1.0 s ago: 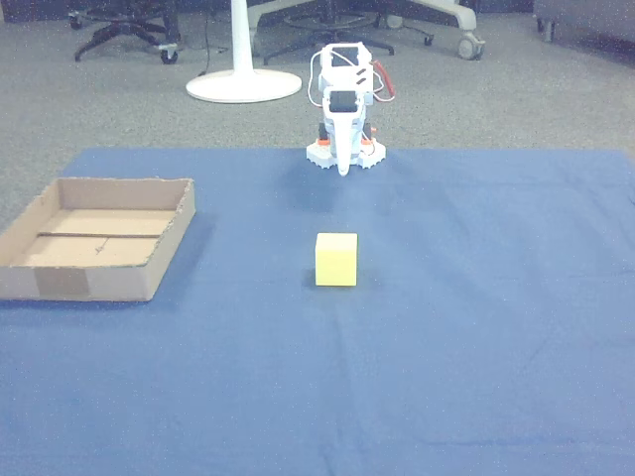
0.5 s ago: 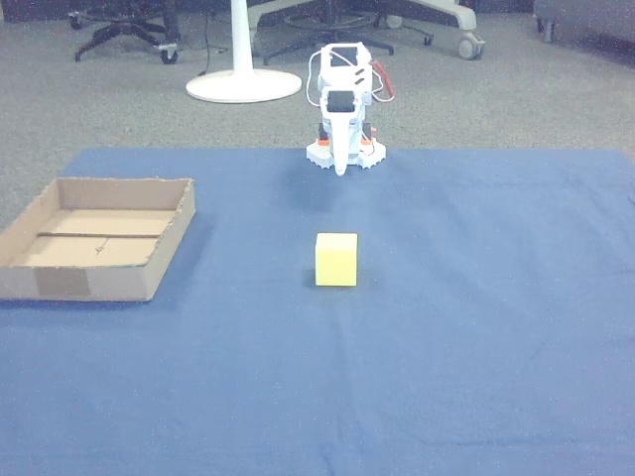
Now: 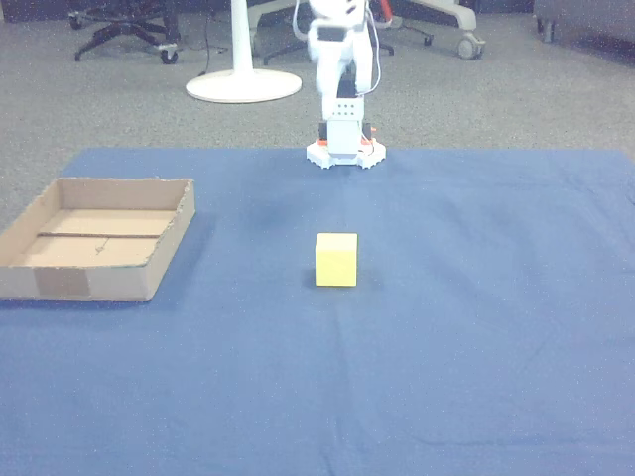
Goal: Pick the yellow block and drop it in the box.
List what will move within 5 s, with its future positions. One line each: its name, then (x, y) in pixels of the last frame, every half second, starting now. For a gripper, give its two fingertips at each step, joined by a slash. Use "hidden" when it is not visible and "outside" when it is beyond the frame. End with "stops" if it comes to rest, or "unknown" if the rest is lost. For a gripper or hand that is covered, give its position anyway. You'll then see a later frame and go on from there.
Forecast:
yellow block: (336, 260) (336, 260) (336, 260) (328, 241) (126, 31) (120, 182) (97, 212) (83, 230) stops
white robot gripper: (327, 115)/(328, 119) (306, 199)/(307, 205) (339, 263)/(336, 255) (326, 250)/(328, 241) (114, 11)/(139, 39) (107, 183)/(126, 180) (187, 117)/(197, 120) (333, 83)/(334, 89) (353, 170)/(353, 174) (346, 172)/(346, 176) (346, 172)/(346, 176)

